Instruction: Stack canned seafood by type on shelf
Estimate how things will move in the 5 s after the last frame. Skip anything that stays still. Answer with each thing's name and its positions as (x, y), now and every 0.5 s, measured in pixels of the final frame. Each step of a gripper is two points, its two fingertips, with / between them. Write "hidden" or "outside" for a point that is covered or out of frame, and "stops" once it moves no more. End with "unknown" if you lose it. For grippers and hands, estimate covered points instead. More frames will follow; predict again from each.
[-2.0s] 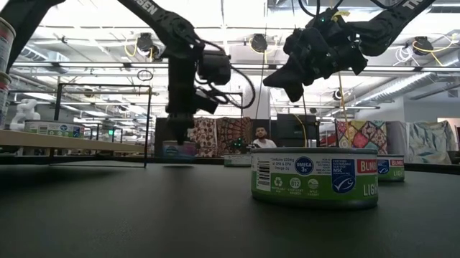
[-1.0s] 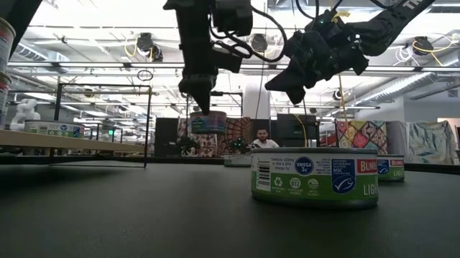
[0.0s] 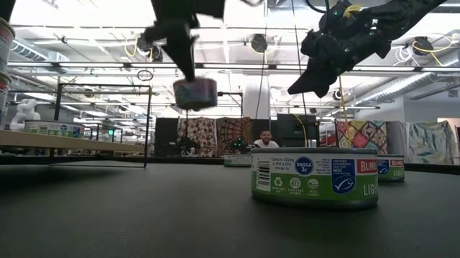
blue and pink salmon can: (195, 94) (162, 55) (123, 58) (104, 76) (85, 94) (71, 105) (69, 116) (68, 120) (68, 120) (62, 119) (51, 117)
left gripper: (190, 82)/(194, 86) (150, 37)/(160, 44) (109, 39)/(121, 46) (89, 55)/(103, 63) (70, 72)/(85, 80) (63, 77)/(77, 84) (88, 66)/(97, 69) (109, 81)/(114, 82) (110, 114)/(115, 113) (100, 126)/(106, 125) (91, 124)/(99, 124)

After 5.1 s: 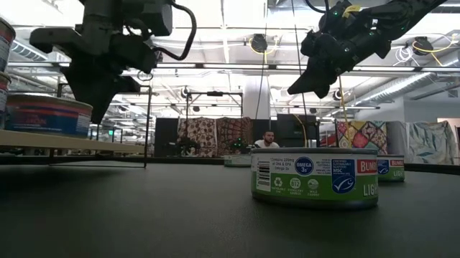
blue and pink salmon can: (49, 116) (40, 114) (32, 112) (28, 111) stops
left gripper: (89, 123)/(98, 124) (80, 120)/(90, 122) (75, 115)/(86, 118) (118, 97)/(127, 99) (185, 71)/(190, 70) (205, 59)/(209, 56) (199, 52)/(202, 48) (196, 58)/(200, 53) (191, 66)/(195, 61) (186, 73)/(190, 69) (192, 106)/(197, 102)
right gripper: (287, 92)/(321, 99) (287, 92)/(321, 99) (287, 92)/(321, 99) (288, 93)/(324, 99) (302, 108)/(328, 109) (331, 138)/(335, 135) (339, 153)/(343, 151) (321, 157)/(326, 156) (290, 156)/(295, 155) (259, 154)/(264, 154) (265, 142)/(270, 142)

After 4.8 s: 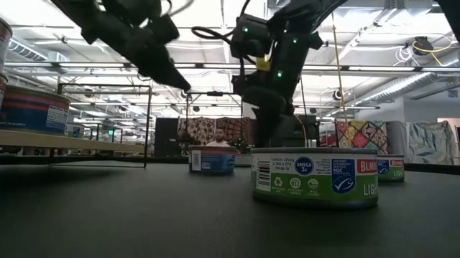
blue and pink salmon can: (212, 160) (212, 160) (212, 160) (210, 159) (205, 159) (198, 159) (192, 158) (182, 157) (172, 156) (164, 156) (166, 159)
left gripper: (186, 91)/(190, 87) (201, 128)/(206, 125) (198, 149)/(206, 147) (195, 150)/(203, 147) (191, 149)/(199, 147) (188, 147)/(193, 147) (190, 143)/(183, 145) (187, 131)/(179, 133) (183, 119)/(175, 121) (180, 112)/(173, 114) (185, 127)/(181, 123)
right gripper: (255, 148)/(259, 147) (280, 134)/(285, 135) (289, 121)/(293, 123) (289, 122)/(293, 124) (289, 122)/(293, 124) (290, 123)/(294, 125) (293, 125)/(297, 127) stops

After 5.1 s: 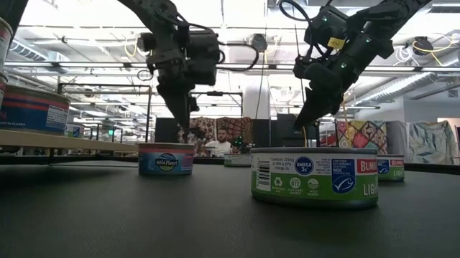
blue and pink salmon can: (166, 159) (165, 159) (163, 158) (161, 156) (161, 141) (154, 97) (123, 55) (57, 68) (36, 70) (31, 70) (31, 70)
left gripper: (185, 130)/(183, 125) (169, 145)/(179, 143) (162, 150)/(177, 150) (162, 148)/(177, 148) (164, 133)/(178, 133) (159, 90)/(173, 91) (133, 50)/(148, 53) (72, 63)/(90, 66) (57, 63)/(77, 65) (53, 61)/(73, 63) (51, 62)/(73, 65)
right gripper: (293, 126)/(298, 128) (294, 127)/(298, 129) (294, 127)/(298, 129) (294, 127)/(299, 129) (295, 127)/(299, 129) (295, 127)/(299, 129) (292, 123)/(296, 125) (281, 114)/(285, 116) (276, 109)/(280, 112) stops

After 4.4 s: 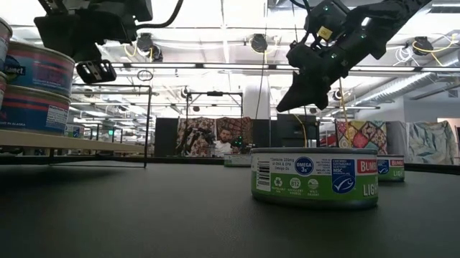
left gripper: (53, 61)/(73, 63) (52, 61)/(73, 65) (50, 62)/(72, 66) (52, 60)/(73, 67) (114, 66)/(126, 72) (143, 44)/(158, 42) (166, 29)/(186, 12) (185, 41)/(214, 23) (193, 45)/(220, 17) (194, 44)/(221, 9) (209, 57)/(242, 28)
right gripper: (276, 109)/(280, 112) (277, 110)/(280, 113) (277, 110)/(281, 113) (277, 111)/(281, 114) (289, 100)/(319, 105) (356, 73)/(392, 73) outside outside outside outside outside

